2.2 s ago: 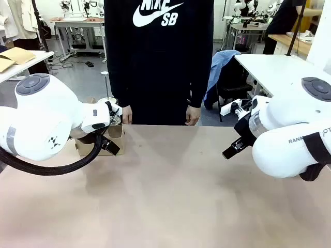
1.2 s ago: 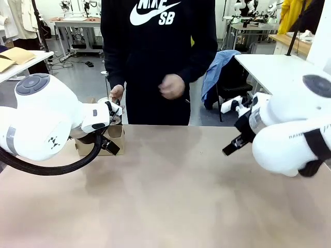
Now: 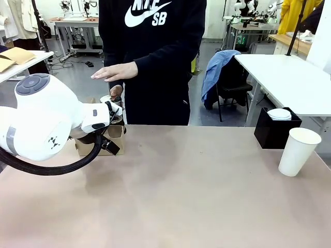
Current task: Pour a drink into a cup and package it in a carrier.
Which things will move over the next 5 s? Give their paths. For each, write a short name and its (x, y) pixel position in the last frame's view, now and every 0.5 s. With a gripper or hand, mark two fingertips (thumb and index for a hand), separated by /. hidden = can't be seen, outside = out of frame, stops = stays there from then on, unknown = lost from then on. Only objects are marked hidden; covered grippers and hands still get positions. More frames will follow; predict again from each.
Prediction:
glass French press: (113, 112) (113, 112) (113, 112) (113, 112) (113, 112) (113, 112) (117, 104) (123, 94) (129, 85) (126, 60) (113, 52)
white paper cup: (298, 152) (298, 152) (298, 152) (298, 152) (298, 152) (297, 151) (295, 151) (293, 152) (292, 153) (294, 147) (278, 118)
right gripper: outside outside outside (321, 143)/(318, 127) (316, 147)/(312, 131) (308, 151)/(304, 136) (300, 155)/(298, 140) (293, 158)/(293, 145) (286, 161)/(288, 149) (286, 156)/(288, 144) (266, 125)/(269, 116)
hand on the right: (104, 81)/(91, 78) (106, 87)/(92, 85) (107, 90)/(93, 88) (107, 92)/(93, 90) (108, 95)/(94, 92) (109, 99)/(95, 96) (116, 90)/(102, 87) (124, 79)/(111, 75) (132, 67)/(119, 63) (131, 38)/(118, 31) (116, 27)/(104, 20)

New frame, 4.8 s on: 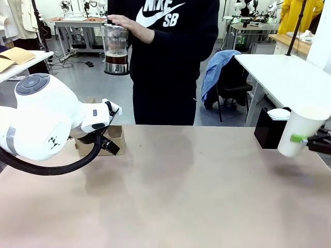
glass French press: (116, 49) (109, 57) (121, 63) (148, 64) (173, 70) (181, 75) (188, 79) (190, 79) (191, 79) (190, 80) (184, 83)
white paper cup: (302, 130) (242, 99) (207, 104) (206, 109) stops
right gripper: (291, 138)/(293, 128) (230, 105)/(234, 97) (196, 109)/(200, 102) (194, 112)/(199, 105) stops
hand on the left: outside outside (112, 45)/(109, 53) (140, 44)/(139, 52) (165, 50)/(162, 60) (179, 55)/(177, 64) (193, 58)/(190, 67) (200, 58)/(195, 67) (202, 57)/(198, 66) (194, 58)/(190, 68) (174, 63)/(173, 74)
hand on the right: (120, 25)/(108, 18) (110, 31)/(98, 25) (126, 37)/(110, 32) (158, 39)/(144, 32) (176, 43)/(168, 42) (186, 53)/(190, 55) (195, 61)/(209, 67) (200, 62)/(213, 70) (202, 63)/(214, 72) (193, 60)/(206, 64) (173, 57)/(184, 59)

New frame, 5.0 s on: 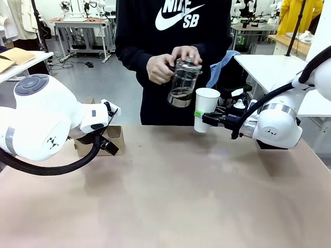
glass French press: (184, 83) (130, 97) (107, 110) (106, 111) stops
hand on the left: (174, 63)/(173, 74) (124, 76)/(121, 84) (112, 91)/(113, 98) (116, 101)/(116, 107) (120, 111)/(120, 117) (129, 116)/(128, 123) (145, 117)/(144, 124) (161, 117)/(160, 124) (176, 111)/(175, 127) (190, 103)/(189, 132) (196, 100)/(195, 134)
hand on the right: (173, 57)/(184, 59) (136, 76)/(123, 74) (112, 90)/(99, 88) (131, 92)/(123, 93) (149, 93)/(147, 97) (176, 95)/(178, 101) (215, 97)/(218, 103) (254, 98)/(258, 106) (246, 95)/(252, 104) (207, 88)/(215, 100) (193, 88)/(200, 99)

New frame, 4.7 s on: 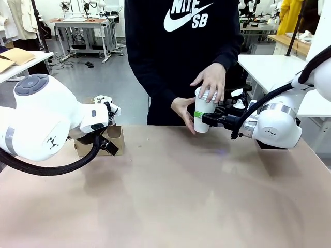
glass French press: (105, 114) (105, 114) (105, 114) (105, 114) (105, 114) (105, 114) (105, 114) (132, 107) hidden hidden hidden
white paper cup: (206, 110) (206, 111) (206, 111) (206, 111) (206, 111) (206, 111) (208, 100) (214, 74) (219, 61) (220, 60) (222, 59)
white plastic lid: (207, 92) (208, 95) (208, 95) (208, 95) (208, 94) (208, 94) (211, 82) (218, 50) (222, 33) (224, 30) (226, 28)
right gripper: (194, 113)/(199, 106) (194, 114)/(199, 108) (194, 115)/(199, 108) (194, 114)/(199, 107) (194, 114)/(199, 107) (194, 114)/(199, 107) (196, 104)/(200, 97) (200, 79)/(205, 74) (204, 67)/(209, 62) (206, 66)/(210, 61) (208, 65)/(212, 60)
hand on the left: (195, 99)/(195, 134) (196, 100)/(195, 134) (196, 100)/(195, 134) (196, 99)/(195, 134) (148, 113)/(148, 127) (112, 104)/(114, 109) (102, 95)/(106, 100) (128, 87)/(127, 95) outside outside outside
hand on the right: (191, 85)/(200, 98) (195, 90)/(200, 100) (198, 89)/(205, 97) (201, 83)/(212, 91) outside (194, 105)/(195, 110) (194, 110)/(194, 115) (197, 107)/(196, 112) (213, 90)/(213, 93) (236, 68)/(239, 68) (258, 46)/(264, 44)

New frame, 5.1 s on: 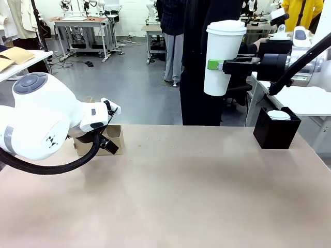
brown cardboard cup carrier: (98, 134) (98, 134) (98, 134) (98, 134) (98, 134) (98, 134) (98, 135) (100, 128) (119, 143) (138, 158) (157, 173)
white lidded paper cup: hidden hidden (84, 129) (84, 129) (84, 129) (84, 129) (84, 129) (84, 120) (103, 135) (122, 150) (141, 165)
left gripper: (116, 152)/(108, 143) (110, 131)/(95, 124) (105, 109)/(83, 104) (104, 103)/(81, 100) (101, 106)/(87, 105) (94, 107)/(92, 107) (94, 107)/(92, 107) (95, 97)/(92, 97) (115, 115)/(112, 114) (135, 133)/(132, 132) (156, 150)/(152, 149)
hand on the right: (263, 41)/(269, 39) outside outside outside outside outside outside (230, 91)/(231, 94) (232, 92)/(232, 95) (234, 93)/(232, 96) (235, 95)/(233, 98)

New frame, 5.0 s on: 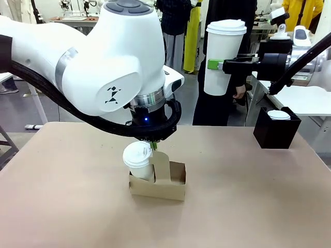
white paper cup: (222, 59) (222, 59) (221, 66) (212, 95) (203, 106) (193, 117) (186, 130) (181, 142) (178, 154) (177, 161) (176, 166)
white plastic lid: (227, 27) (227, 27) (226, 35) (215, 68) (205, 81) (195, 94) (188, 107) (182, 120) (179, 133) (178, 144) (176, 151)
left gripper: (156, 150)/(152, 149) (156, 150)/(153, 149) (162, 138)/(143, 137) (137, 120)/(114, 116) (120, 128)/(103, 123) (103, 135)/(92, 129) (92, 139)/(85, 132) (86, 141)/(81, 134) (82, 142)/(79, 135) stops
right gripper: (208, 65)/(213, 60) (208, 65)/(213, 60) (208, 72)/(213, 67) (203, 102)/(206, 95) (194, 115)/(198, 106) (185, 127)/(189, 117) (180, 140)/(182, 129) (176, 153)/(177, 141) (174, 164)/(175, 152) (174, 175)/(175, 162) (180, 175)/(174, 150)
hand on the left: outside outside outside outside outside (172, 83)/(169, 84) (166, 85)/(164, 87) (157, 88)/(156, 91) (150, 94)/(149, 97) (142, 107)/(143, 111) (130, 120)/(128, 124)
hand on the right: (235, 95)/(233, 98) (238, 96)/(235, 99) (239, 98)/(237, 101) (237, 76)/(237, 80) (229, 78)/(228, 81) (221, 79)/(220, 82) (212, 84)/(211, 87) (204, 92)/(202, 95) (201, 100)/(199, 104) (197, 104)/(195, 108) (194, 111)/(192, 116)

